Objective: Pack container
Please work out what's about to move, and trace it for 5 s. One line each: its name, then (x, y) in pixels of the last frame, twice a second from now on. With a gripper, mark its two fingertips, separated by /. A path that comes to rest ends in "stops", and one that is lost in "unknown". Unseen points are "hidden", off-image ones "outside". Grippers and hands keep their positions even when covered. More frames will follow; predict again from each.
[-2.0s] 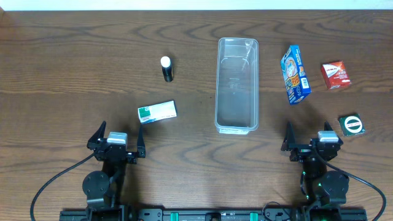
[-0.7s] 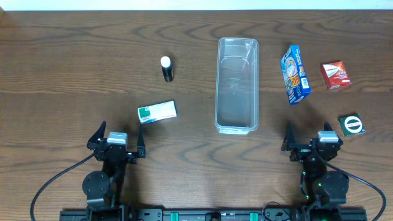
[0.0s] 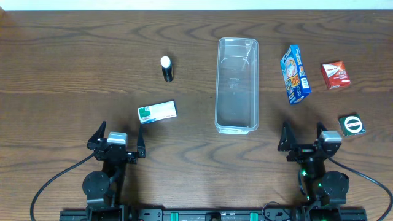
blue KoolFever box: (295, 74) (295, 74) (295, 74) (295, 74) (295, 74) (295, 74) (295, 74) (295, 74) (295, 75) (293, 75) (292, 67)
robot's right gripper: (285, 122)/(315, 123) (278, 126)/(307, 113) (291, 95)/(328, 91) (290, 72)/(326, 69) (300, 69)/(333, 67) (295, 68)/(327, 63) (286, 79)/(311, 75) (286, 78)/(305, 74) (290, 76)/(299, 74) (293, 75)/(296, 75) (293, 67)/(296, 67)

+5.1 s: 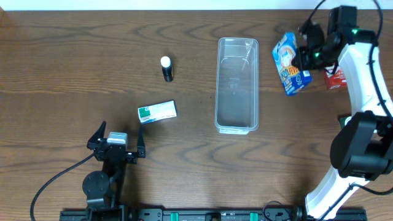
blue KoolFever box: (292, 64) (276, 45) (255, 55) (236, 67) (234, 68) (232, 72) (232, 72) (233, 73) (234, 73) (237, 74) (239, 74)
robot's right gripper: (292, 62)/(295, 62) (279, 44)/(282, 45) (243, 54)/(246, 55) (241, 62)/(244, 65) (238, 53)/(245, 59) (229, 47)/(245, 58) (222, 59)/(222, 59) (229, 69)/(229, 69) (230, 69)/(230, 69) (239, 79)/(239, 79) (249, 64)/(249, 64)

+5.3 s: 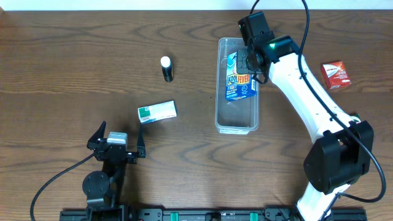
robot's right gripper: (250, 64)/(250, 64) (279, 60)/(280, 60) (260, 57)/(260, 57) (244, 69)/(244, 69) (246, 75)/(246, 75) (248, 76)/(248, 76) (249, 70)/(249, 70) (251, 70)/(251, 70) (252, 75)/(252, 75) stops

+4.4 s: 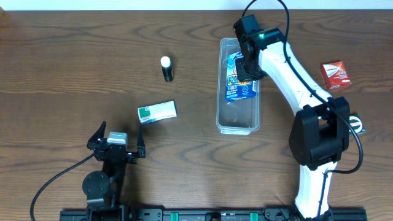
red and white box: (336, 75) (336, 75) (336, 75) (336, 75) (336, 75) (336, 75) (336, 75) (334, 75) (332, 75) (330, 76) (327, 68)
robot's right gripper: (252, 76)/(252, 76) (251, 77)/(251, 77) (247, 53)/(265, 51) (306, 52)/(340, 47) (329, 70)/(361, 66) (326, 76)/(356, 70) (321, 78)/(349, 72) (318, 79)/(346, 73) (316, 79)/(342, 75) (320, 79)/(339, 76) (319, 76)/(336, 76)

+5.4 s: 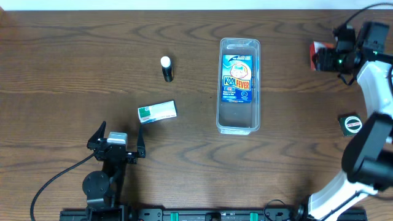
red and white box: (324, 56) (286, 44) (241, 56) (240, 72) stops
robot's right gripper: (312, 56)/(329, 57) (265, 46)/(282, 47) (231, 60)/(249, 61) (231, 67)/(248, 69) (230, 68)/(249, 70) (228, 61)/(253, 62) (288, 70)/(327, 69) (307, 104)/(344, 98) (318, 123)/(351, 118) (331, 127)/(363, 125) (341, 129)/(373, 125)

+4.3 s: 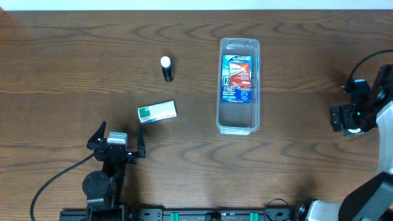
robot's right gripper: (332, 123)/(366, 120) (333, 129)/(364, 126) (344, 128)/(376, 126) (339, 129)/(369, 126) (338, 129)/(366, 122) (337, 129)/(365, 122) (335, 131)/(363, 124) (332, 130)/(358, 123) (332, 129)/(360, 123) (336, 130)/(359, 125) (339, 130)/(356, 126)

